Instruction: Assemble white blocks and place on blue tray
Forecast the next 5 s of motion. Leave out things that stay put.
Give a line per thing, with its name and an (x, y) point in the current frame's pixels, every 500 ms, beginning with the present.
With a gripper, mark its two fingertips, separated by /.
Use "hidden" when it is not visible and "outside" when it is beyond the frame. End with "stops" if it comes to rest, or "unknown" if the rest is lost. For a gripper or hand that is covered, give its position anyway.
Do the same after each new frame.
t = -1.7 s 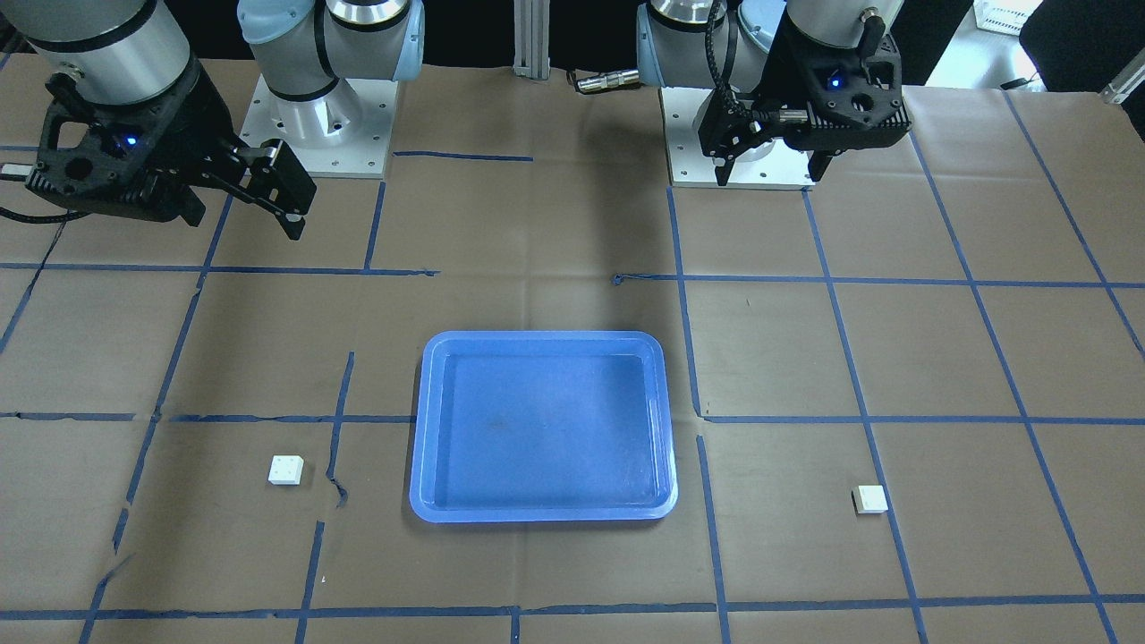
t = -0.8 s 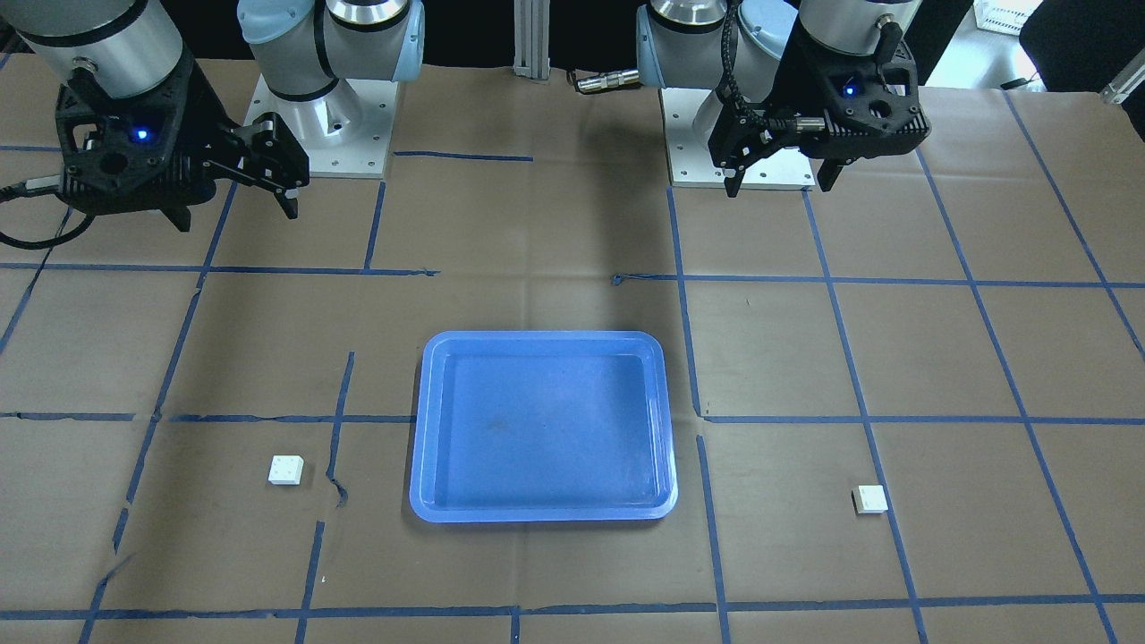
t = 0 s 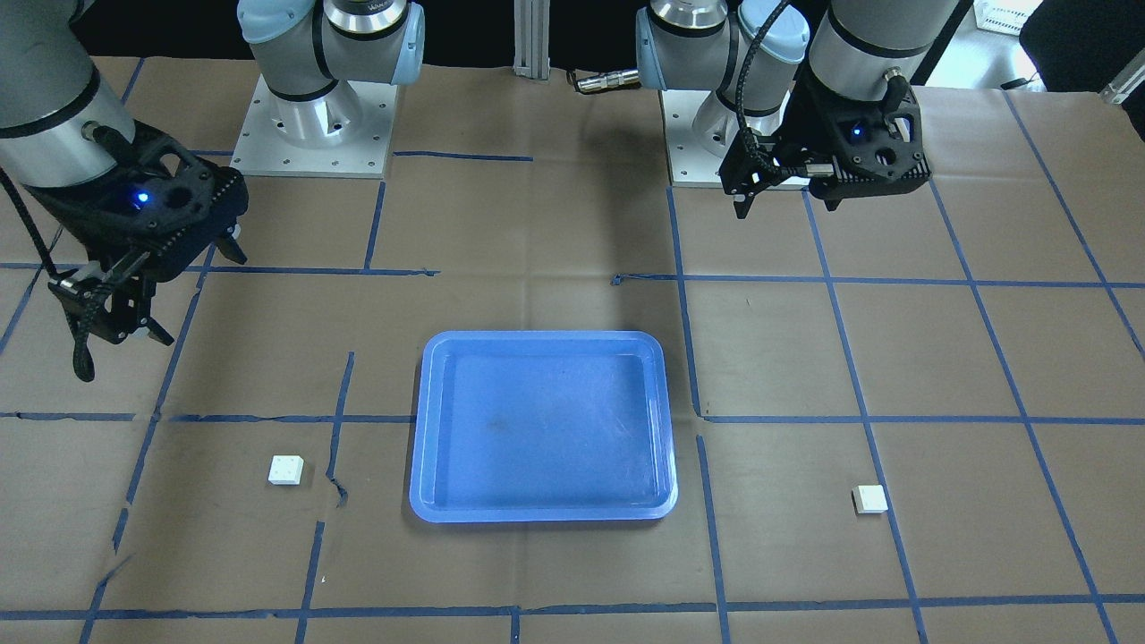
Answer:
small white block: (286, 471) (286, 471) (286, 471) (286, 471) (286, 471) (286, 471) (286, 469) (286, 467) (278, 442) (269, 416) (273, 399)
small white block: (870, 499) (870, 499) (870, 499) (870, 499) (870, 499) (862, 499) (762, 477) (607, 441) hidden hidden hidden
robot's left gripper: (826, 210)/(744, 217) (888, 319)/(810, 327) (934, 437)/(862, 439) (917, 496)/(852, 497) (895, 498)/(838, 498) (881, 502)/(855, 499) (777, 493)/(754, 475) (610, 452)/(600, 429) (561, 423)/(559, 401) (559, 419)/(559, 397) (554, 430)/(554, 405)
robot's right gripper: (235, 267)/(168, 340) (167, 309)/(134, 394) (199, 343)/(178, 424) (239, 401)/(220, 475) (269, 439)/(252, 508) (286, 433)/(272, 499) (290, 432)/(278, 493) (289, 453)/(284, 478) (269, 459)/(263, 485) (258, 418)/(251, 444) (282, 384)/(276, 410)

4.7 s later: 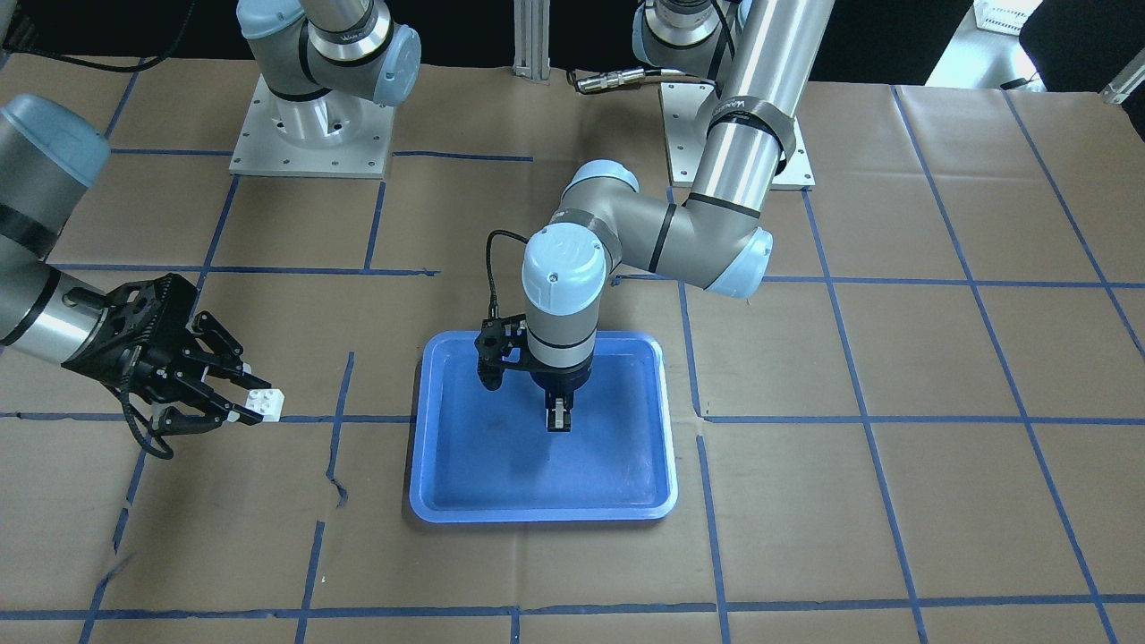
small white block: (265, 404) (279, 395) (326, 397) (373, 398) (447, 407) (497, 417) (517, 423) (522, 420) (527, 416) stops
robot's left gripper: (557, 424)/(558, 402) (553, 435)/(553, 394) (566, 408)/(566, 345) (601, 329)/(588, 261) (680, 280)/(624, 223) (774, 233)/(681, 211) (801, 190)/(709, 186) (805, 190)/(713, 188) stops
robot's right gripper: (268, 396)/(261, 422) (284, 384)/(277, 410) (281, 393)/(274, 419) (349, 389)/(345, 415) (455, 396)/(453, 421) (506, 408)/(504, 431) (521, 411)/(519, 434) (526, 409)/(524, 431) (531, 405)/(529, 428) stops

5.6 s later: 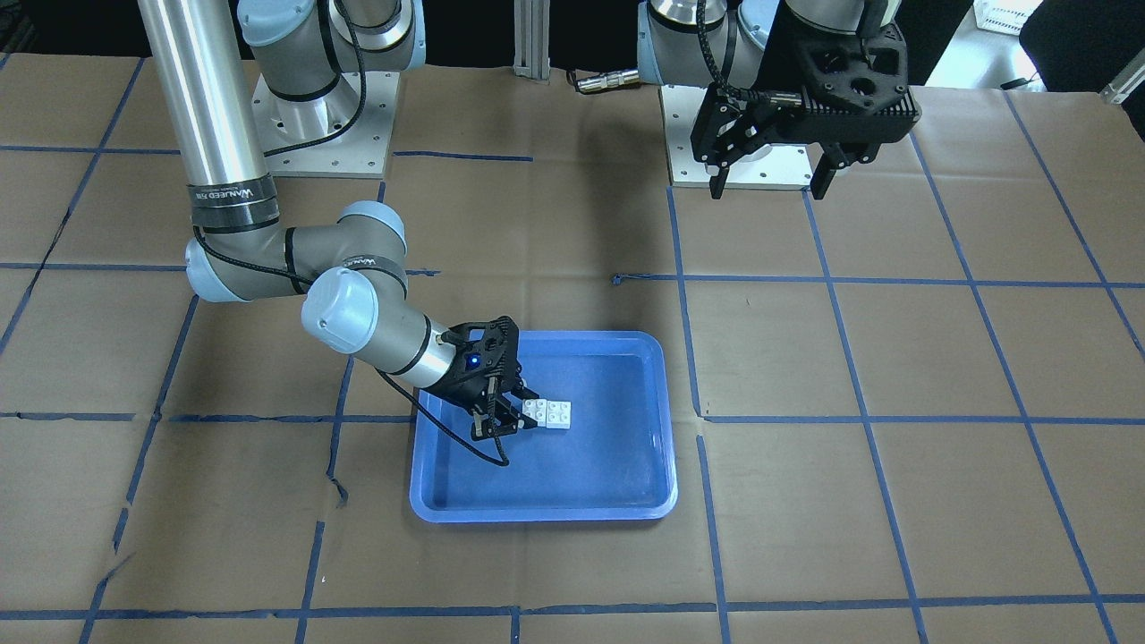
robot's right gripper: (535, 401)/(534, 424) (536, 402)/(534, 424) (536, 403)/(534, 425) (536, 402)/(535, 426) (537, 398)/(534, 429) (537, 396)/(534, 432) (537, 399)/(534, 437) (536, 397)/(528, 453) (521, 384)/(502, 449) (456, 351)/(409, 409) (395, 321)/(321, 361)

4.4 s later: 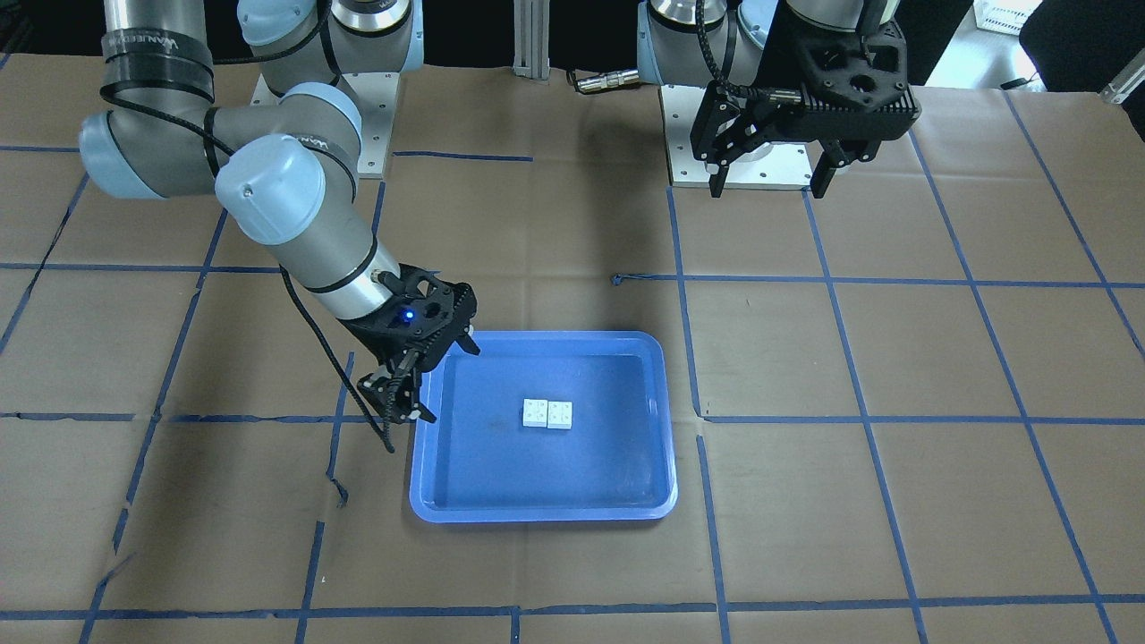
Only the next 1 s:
robot's right gripper: (474, 357)/(434, 418) (411, 330)/(342, 376) (335, 297)/(246, 321)

